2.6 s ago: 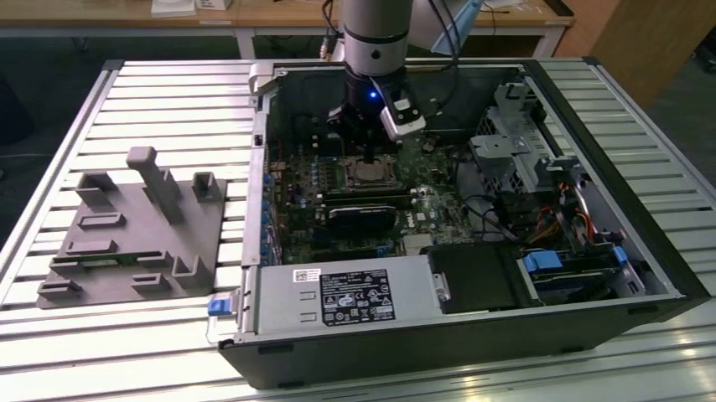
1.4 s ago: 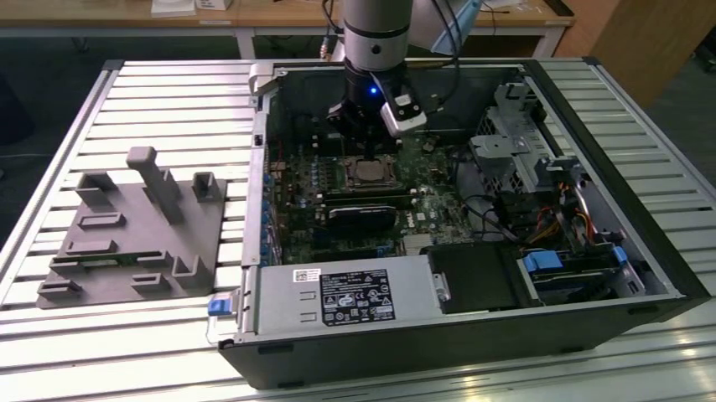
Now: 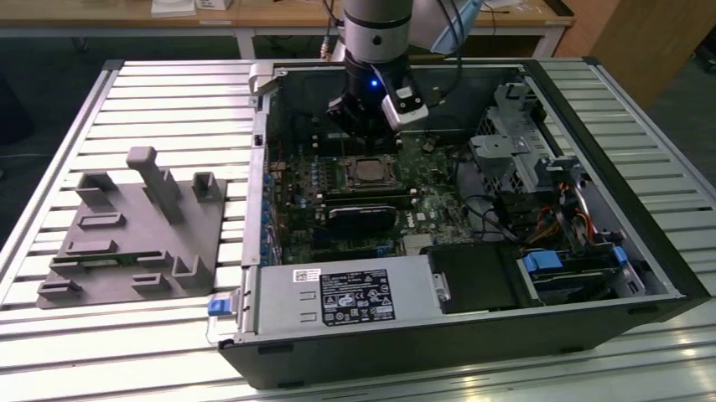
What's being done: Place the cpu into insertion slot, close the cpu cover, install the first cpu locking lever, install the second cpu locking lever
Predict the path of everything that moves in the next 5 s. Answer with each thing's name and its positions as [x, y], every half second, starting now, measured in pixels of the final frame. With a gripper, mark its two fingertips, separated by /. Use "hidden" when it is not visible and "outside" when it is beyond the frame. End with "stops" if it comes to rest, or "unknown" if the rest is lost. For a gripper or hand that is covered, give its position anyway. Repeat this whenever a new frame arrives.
gripper: [371, 160]/[370, 160] [370, 159]/[370, 159] [368, 160]/[367, 160] [366, 160]/[365, 160] [363, 160]/[363, 160] [361, 160]/[360, 160] [356, 160]/[355, 160] [349, 161]/[349, 161] [344, 161]/[344, 161] [339, 159]/[338, 159] [335, 151]/[335, 151]

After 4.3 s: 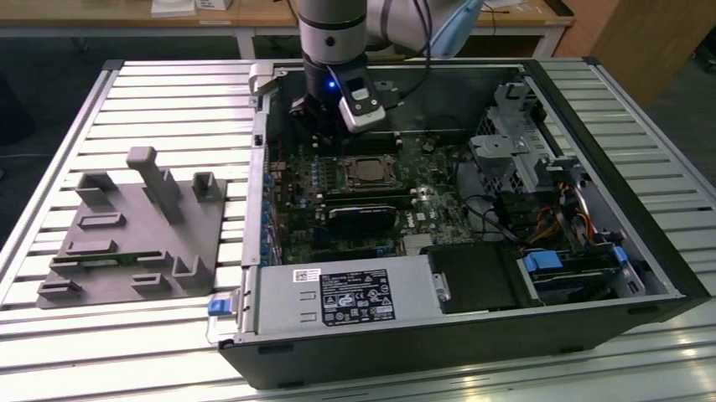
metal cpu locking lever: [340, 141] [341, 141] [342, 141] [344, 140] [346, 140] [358, 145] [364, 148] stops
gripper: [340, 160]/[340, 160] [336, 154]/[336, 154] [334, 147]/[334, 147] [335, 144]/[334, 144] [339, 144]/[339, 144] [349, 143]/[349, 143] [356, 143]/[356, 143] [358, 143]/[357, 143] [361, 145]/[361, 145] [363, 147]/[363, 147] [365, 149]/[365, 149]

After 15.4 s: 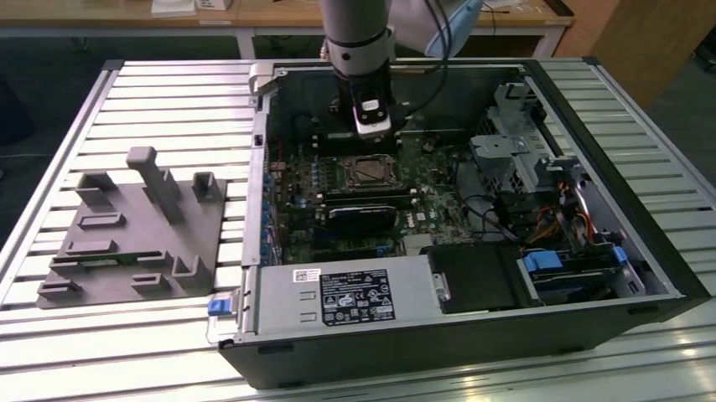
gripper: [374, 154]/[374, 154] [372, 158]/[372, 158] [373, 166]/[373, 166] [374, 173]/[374, 173] [374, 175]/[374, 175] [374, 174]/[374, 174] [375, 169]/[375, 169] stops

